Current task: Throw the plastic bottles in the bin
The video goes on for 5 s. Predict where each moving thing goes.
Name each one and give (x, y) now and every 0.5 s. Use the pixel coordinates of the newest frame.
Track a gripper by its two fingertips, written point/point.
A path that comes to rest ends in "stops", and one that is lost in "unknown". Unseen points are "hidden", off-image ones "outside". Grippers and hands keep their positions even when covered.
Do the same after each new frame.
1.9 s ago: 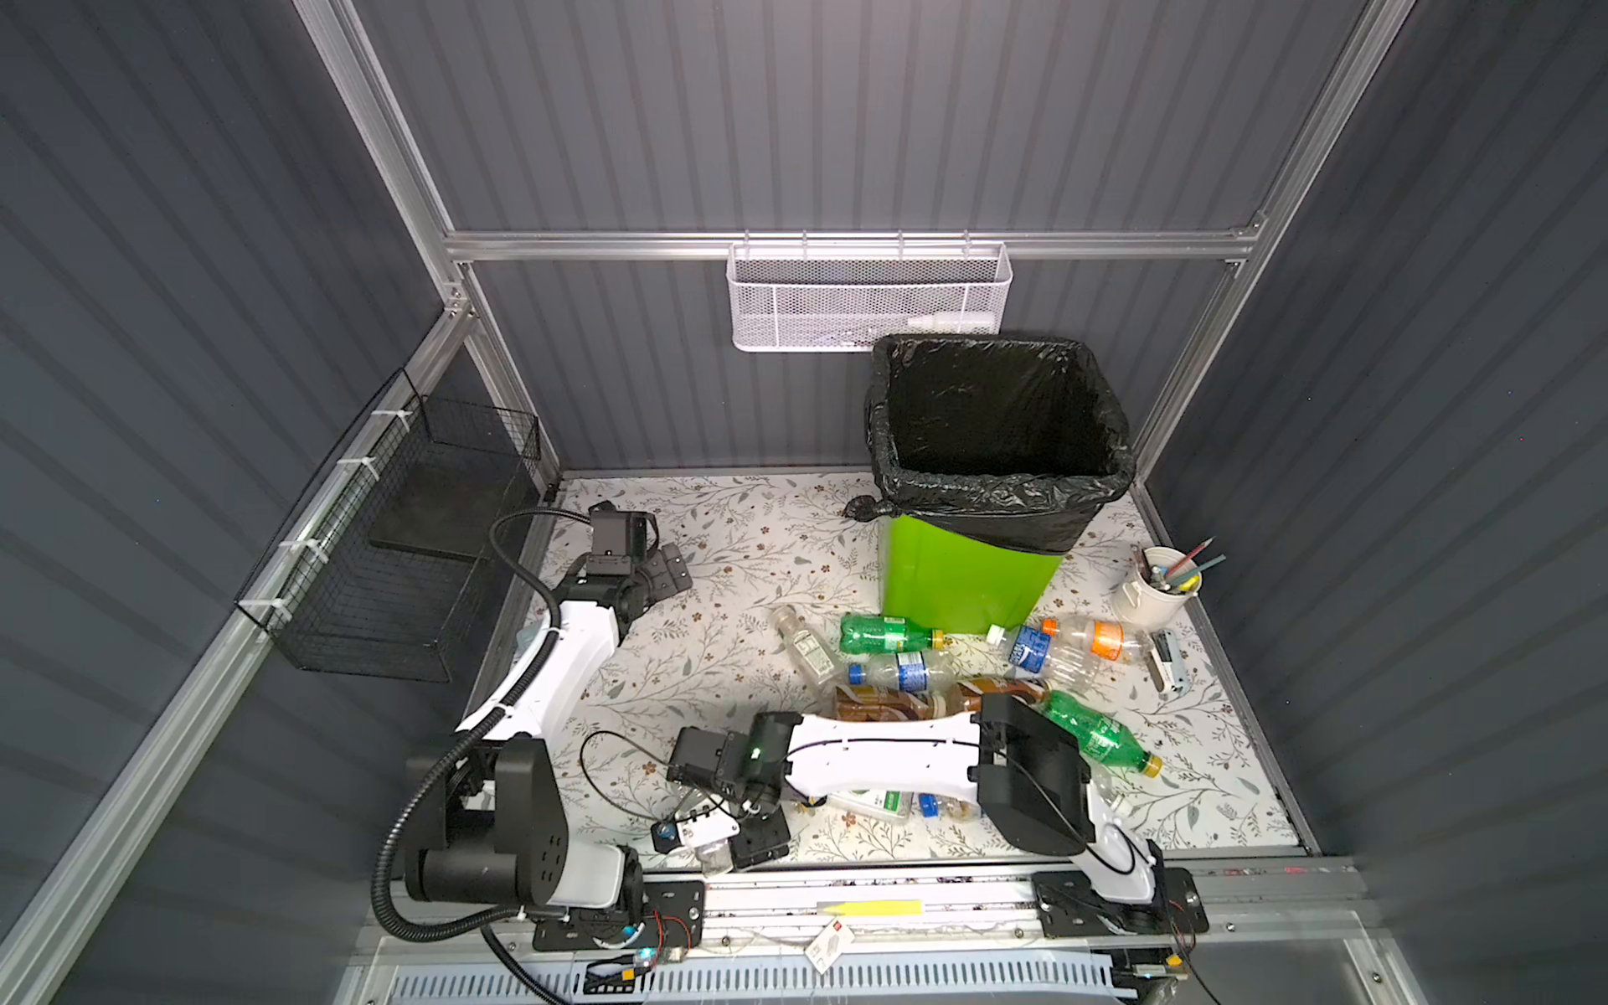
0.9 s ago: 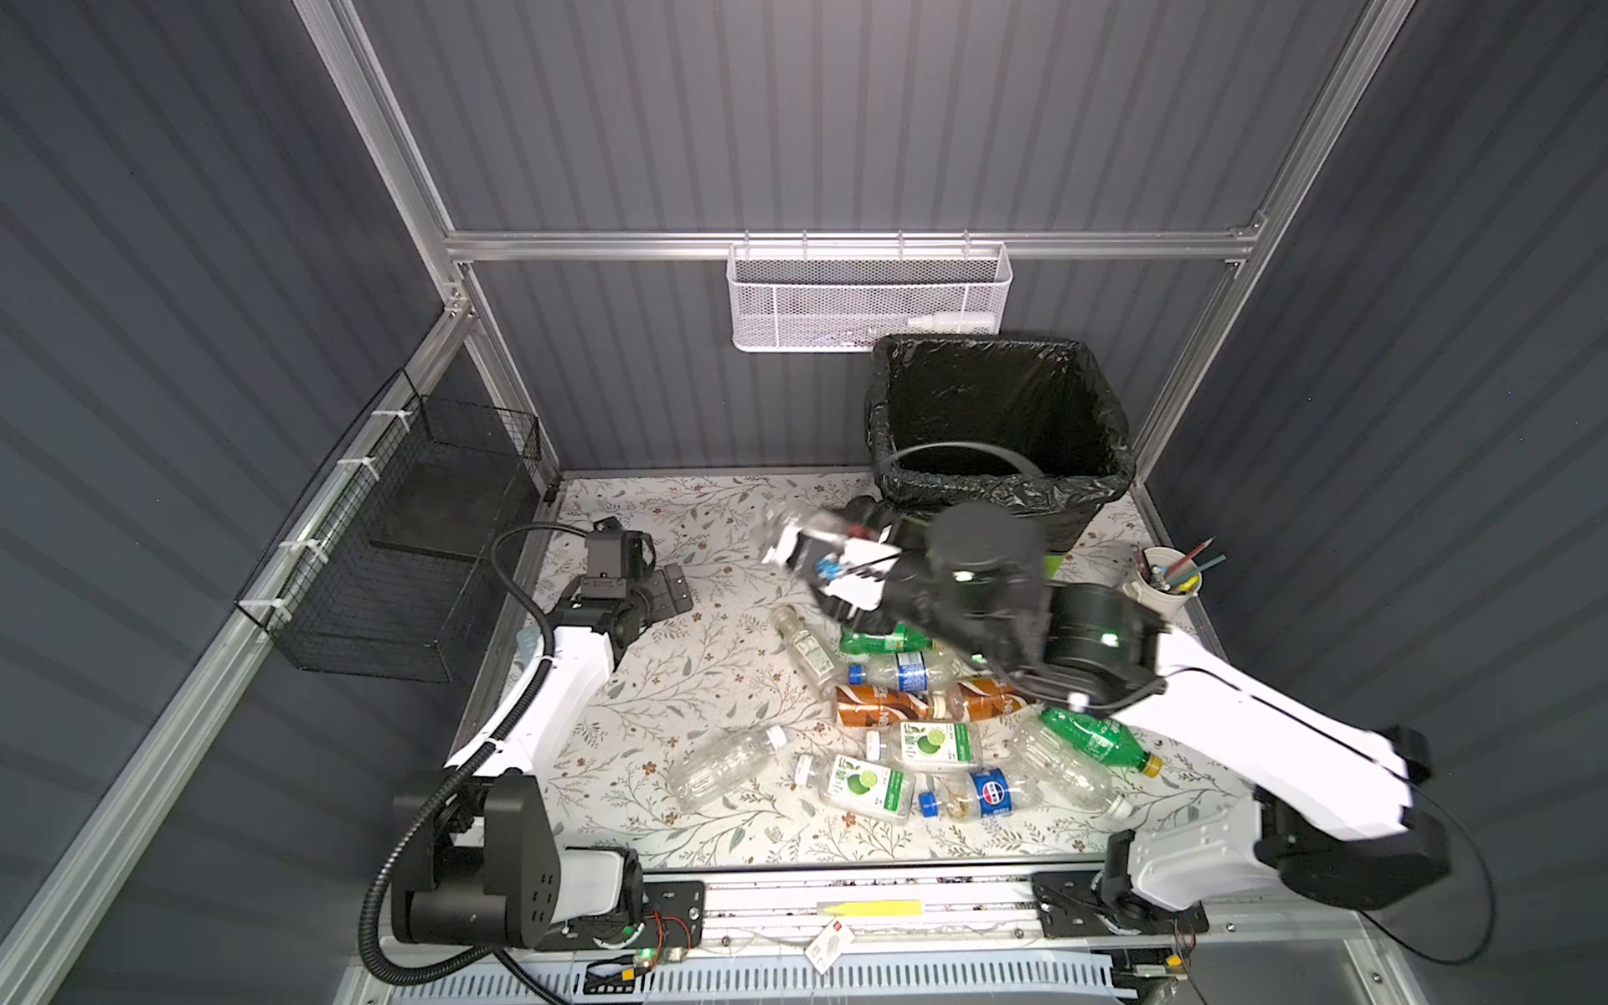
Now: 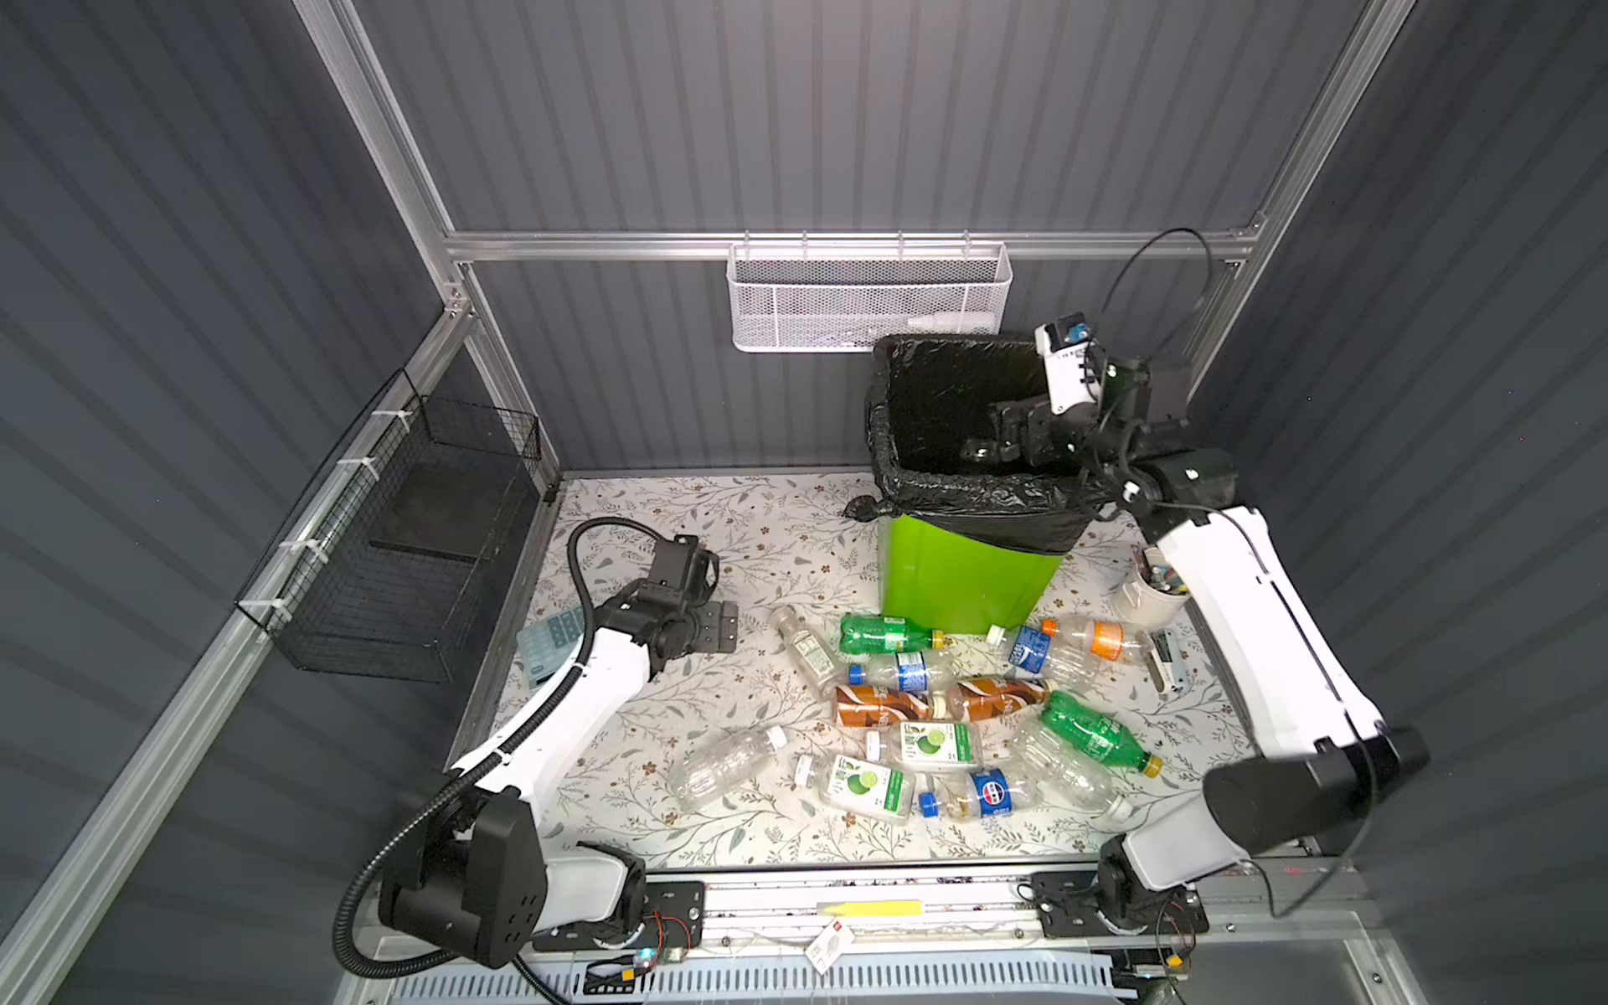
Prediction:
clear white-capped bottle: (726, 764) (726, 764) (726, 764) (726, 764) (726, 764) (721, 756) (722, 606) (723, 455) (872, 292) hidden hidden
short green bottle: (892, 633) (892, 633) (892, 633) (892, 633) (892, 633) (892, 633) (892, 633) (892, 633) (892, 633) (879, 641) (864, 651)
robot's left gripper: (662, 620)/(726, 624) (709, 620)/(761, 662) (723, 689)/(761, 745) (737, 698)/(784, 745) (723, 726)/(781, 762) (706, 747)/(763, 777) (717, 744)/(757, 765) (723, 514)/(772, 518) (820, 240)/(874, 248) (893, 364)/(961, 393) (811, 323)/(895, 353)
robot's right gripper: (991, 406)/(1063, 384) (1156, 403)/(1254, 408) (1166, 467)/(1250, 487) (1150, 472)/(1228, 494) (1146, 470)/(1221, 493) (1145, 471)/(1219, 493) (1145, 471)/(1220, 494) (1158, 473)/(1237, 495) (1194, 485)/(1281, 510) (1181, 512)/(1267, 534) (1130, 535)/(1206, 548)

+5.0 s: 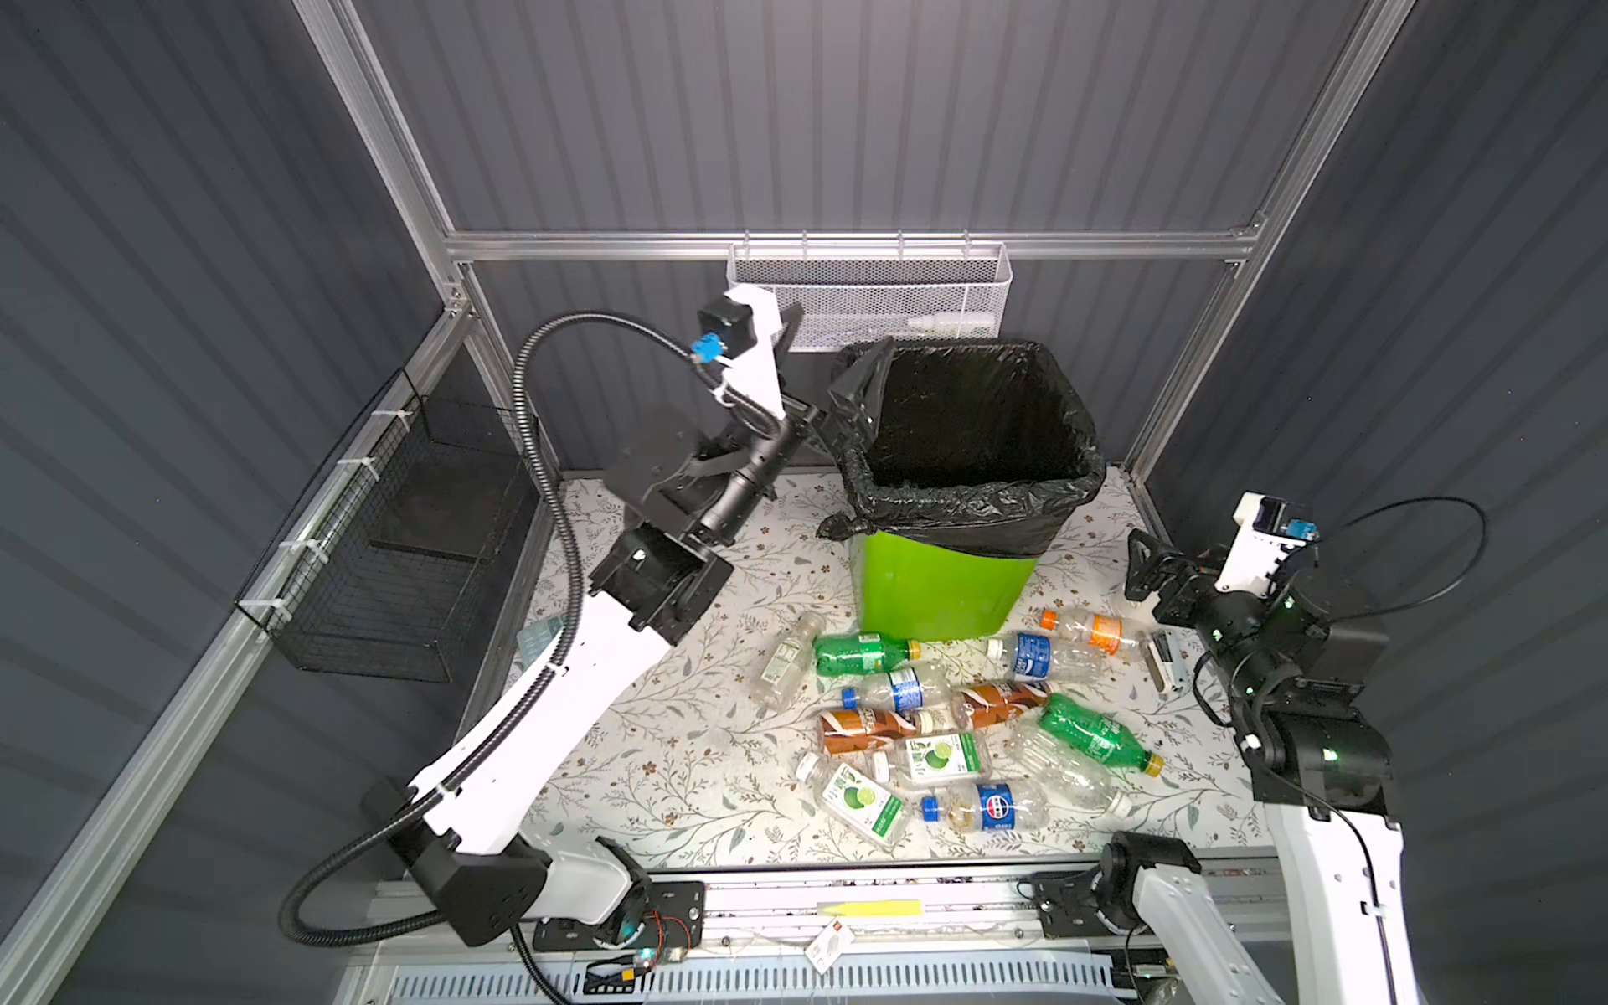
lime-label bottle: (852, 796) (852, 796) (852, 796) (852, 796) (852, 800) (850, 792) (946, 576) (1002, 394) (952, 399) (915, 449) (892, 480)
robot's left gripper: (805, 311)/(891, 342) (743, 441)/(822, 450) (679, 535)/(748, 525) (667, 580)/(734, 569) (655, 597)/(723, 584) (650, 600)/(718, 586) (658, 610)/(724, 599) (681, 626)/(744, 624) (700, 617)/(763, 621) (742, 616)/(801, 633) (752, 639)/(802, 657)
robot's right gripper: (1133, 533)/(1210, 546) (1052, 603)/(1123, 587) (918, 706)/(972, 660) (819, 794)/(867, 740) (833, 827)/(872, 776) (836, 820)/(861, 786) (821, 626)/(855, 590) (1090, 339)/(1172, 308) (959, 430)/(1033, 406) (1121, 434)/(1215, 437) (1129, 512)/(1212, 531)

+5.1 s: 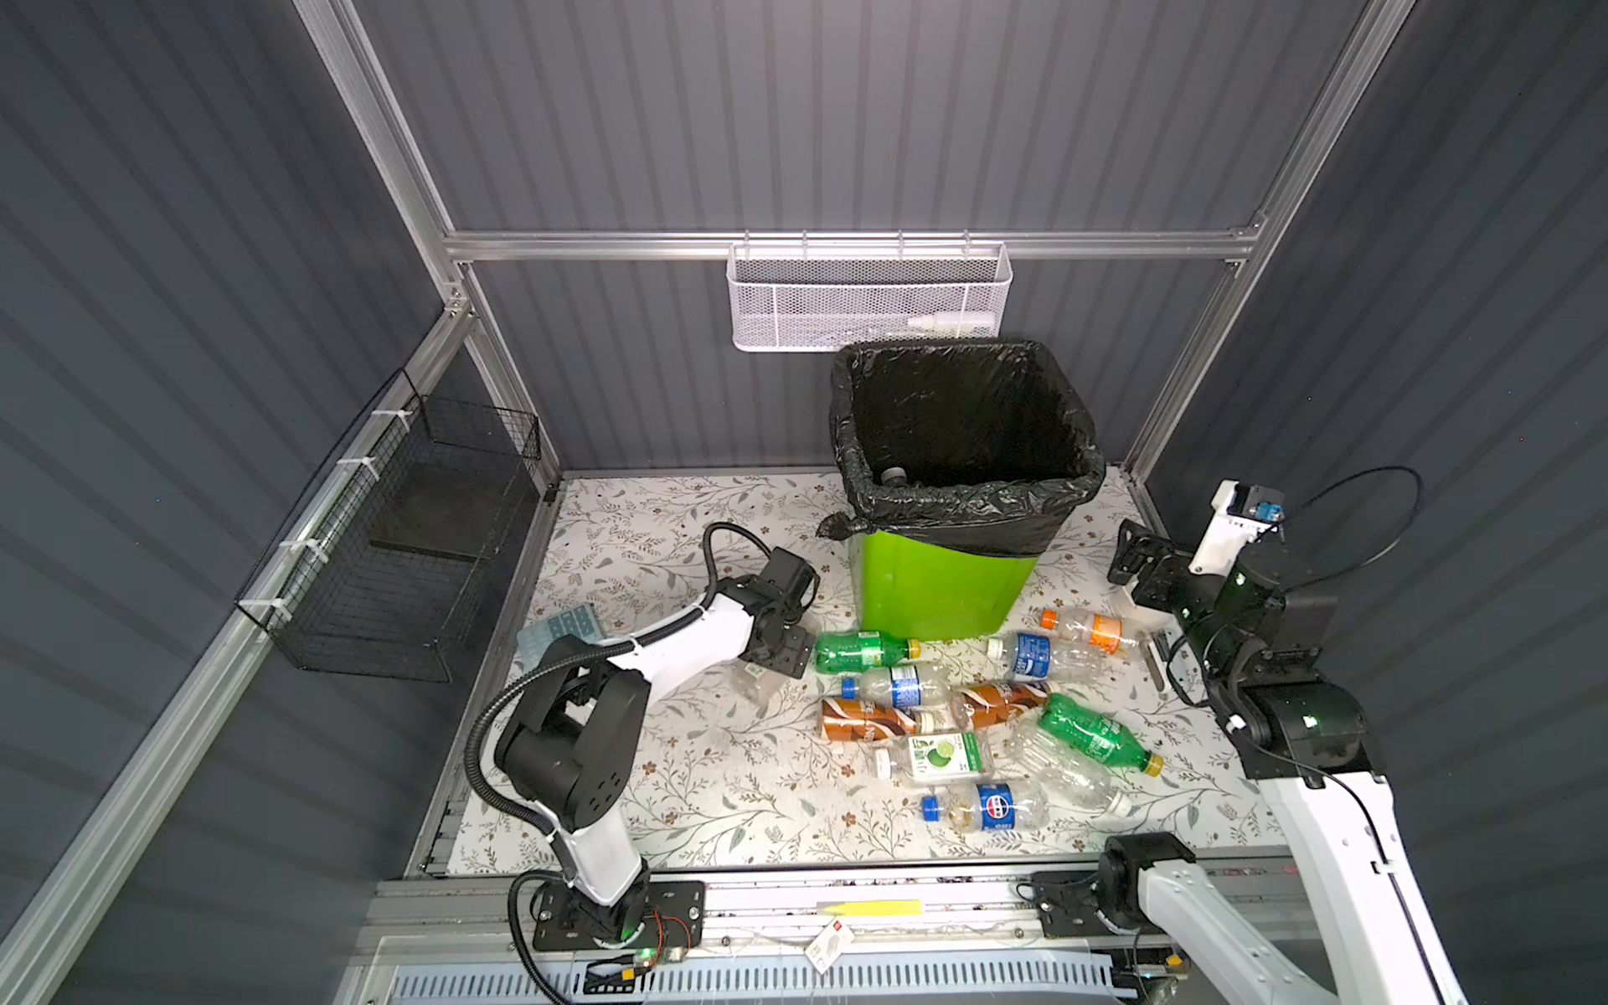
slim clear bottle: (776, 663) (768, 652) (786, 409) (914, 294) (944, 472) stops
robot's left gripper: (748, 643)/(795, 660) (749, 651)/(780, 659) (685, 437)/(725, 433) (892, 303)/(962, 321) (757, 321)/(847, 342) (732, 448)/(806, 458) (686, 518)/(756, 518) (683, 530)/(752, 528) (680, 539)/(749, 536) (672, 549)/(740, 546) (665, 551)/(734, 546)
robot's right gripper: (1124, 523)/(1204, 543) (1125, 529)/(1203, 551) (1129, 527)/(1205, 551) (1135, 532)/(1209, 557) (1122, 541)/(1194, 562) (1011, 628)/(1075, 606) (948, 735)/(981, 671) (978, 826)/(977, 752) (979, 833)/(973, 772) (979, 831)/(973, 783) (969, 805)/(966, 764)

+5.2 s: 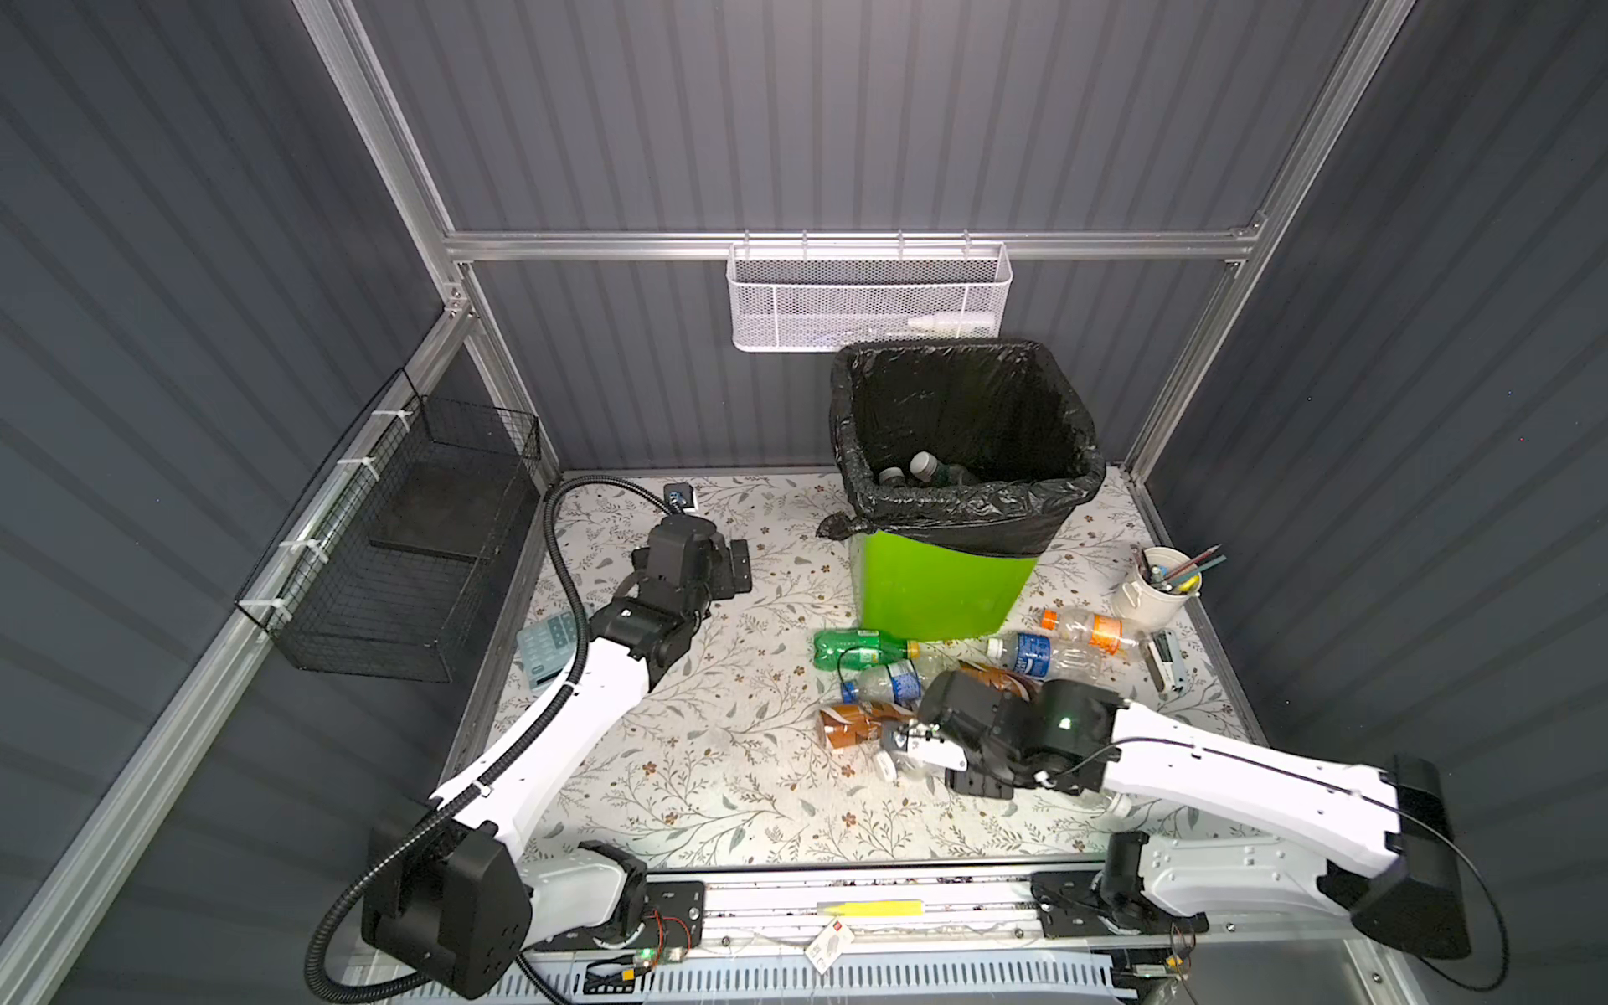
blue-capped Pepsi bottle: (965, 766) (1098, 515) (1015, 477) (959, 458) (955, 475) stops
lime-label bottle: (930, 744) (930, 744) (930, 744) (930, 744) (930, 744) (930, 744) (930, 744) (904, 678) (839, 515) (820, 396) (956, 449)
robot's left gripper: (667, 552)/(735, 546) (686, 570)/(751, 570) (725, 586)/(788, 602) (762, 612)/(818, 651) (851, 667)/(888, 730) (932, 696)/(964, 756) (933, 718)/(959, 769) (945, 711)/(967, 752) (942, 534)/(977, 593) (813, 316)/(895, 369) (926, 392)/(988, 444)
robot's right gripper: (954, 765)/(956, 724) (1053, 494)/(1104, 457) (1063, 307)/(1134, 278) (1052, 368)/(1145, 349) (1101, 461)/(1189, 465) (1144, 513)/(1231, 531) (1146, 521)/(1231, 541) (1150, 520)/(1234, 543) (1160, 519)/(1244, 543) (1164, 517)/(1247, 542) (1169, 531)/(1254, 554)

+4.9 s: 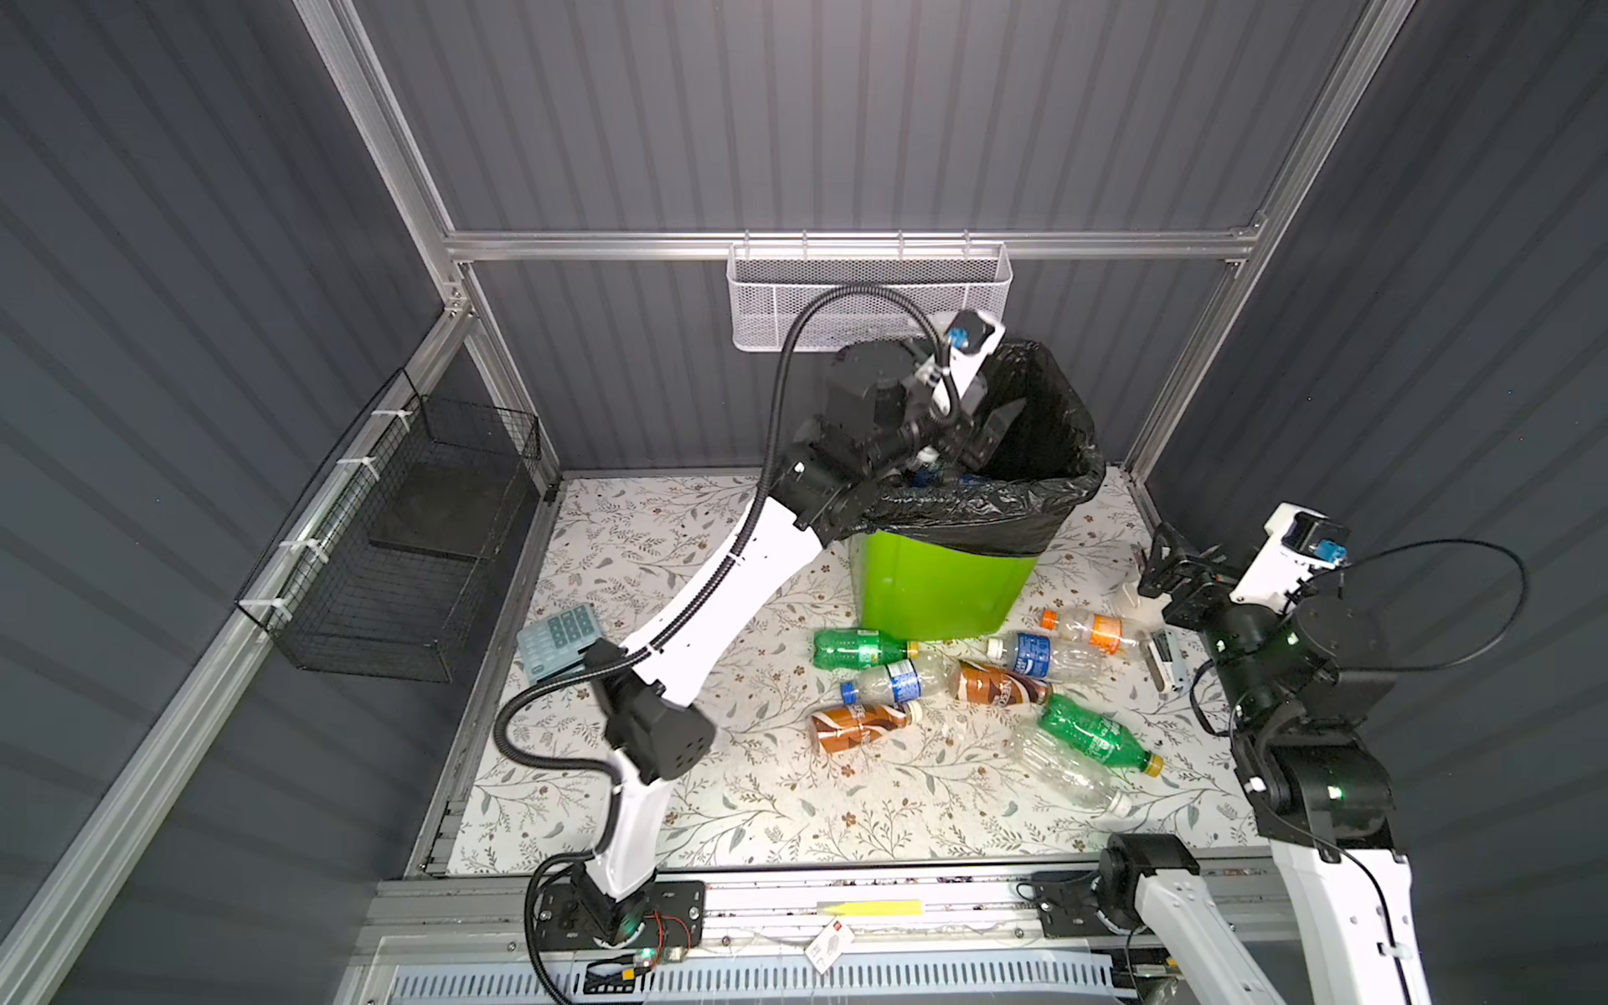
lime-label bottle: (955, 442) (960, 475) stops
wide clear bottle: (1060, 764) (1060, 764) (1060, 764) (1060, 764) (1060, 764) (1060, 764) (1060, 764) (1060, 764) (1032, 556) (1011, 447) (992, 382)
robot's left gripper: (957, 349)/(1020, 402) (796, 308)/(895, 365) (1000, 562)/(1036, 641) (1063, 725)/(1062, 802) (1085, 754)/(1076, 814) (1076, 763)/(1065, 820) (1076, 767)/(1066, 811) (1071, 760)/(1064, 802) (1023, 551)/(1038, 600) (800, 316)/(878, 365) (965, 363)/(1027, 414)
robot's right gripper: (1161, 526)/(1245, 548) (1144, 571)/(1216, 604) (1172, 581)/(1248, 620) (1198, 574)/(1273, 617) (1190, 569)/(1263, 608) (1178, 560)/(1248, 595) (1175, 553)/(1243, 586) (1177, 554)/(1246, 588) (1183, 551)/(1253, 586) stops

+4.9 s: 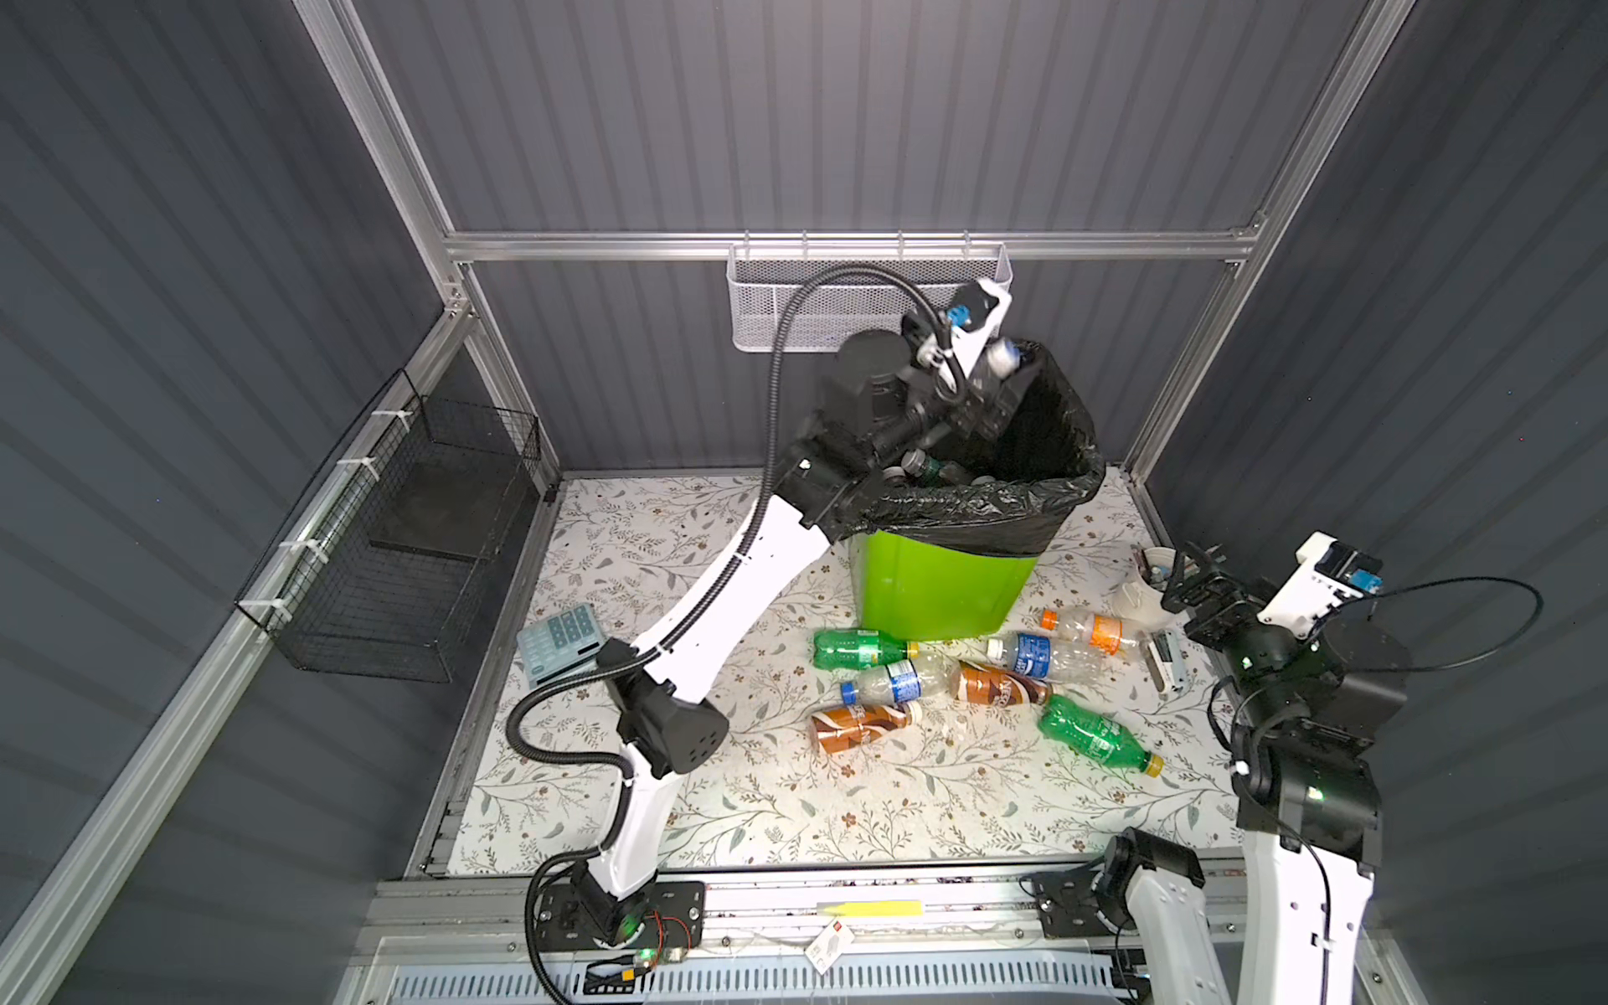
wide clear bottle: (995, 372) (981, 421) (967, 470) stops
brown tea bottle: (862, 726) (862, 726) (862, 726) (862, 726) (862, 726) (860, 732) (855, 689) (1168, 455) (1023, 440) (920, 467) (900, 475)
robot's left gripper: (969, 307)/(1039, 361) (837, 288)/(933, 345) (758, 403)/(838, 427) (656, 540)/(720, 532) (660, 577)/(721, 565) (660, 580)/(721, 568) (661, 585)/(721, 573) (675, 596)/(734, 588) (717, 596)/(776, 603) (766, 603)/(826, 632) (926, 647)/(959, 711)
robot's right gripper: (1183, 545)/(1251, 577) (1181, 552)/(1248, 585) (1085, 571)/(1146, 579) (898, 669)/(949, 628) (836, 747)/(856, 681) (840, 771)/(847, 717) (827, 730)/(836, 691) (1049, 433)/(1117, 386) (981, 348)/(1059, 314) (1155, 379)/(1264, 369) (1143, 524)/(1226, 546)

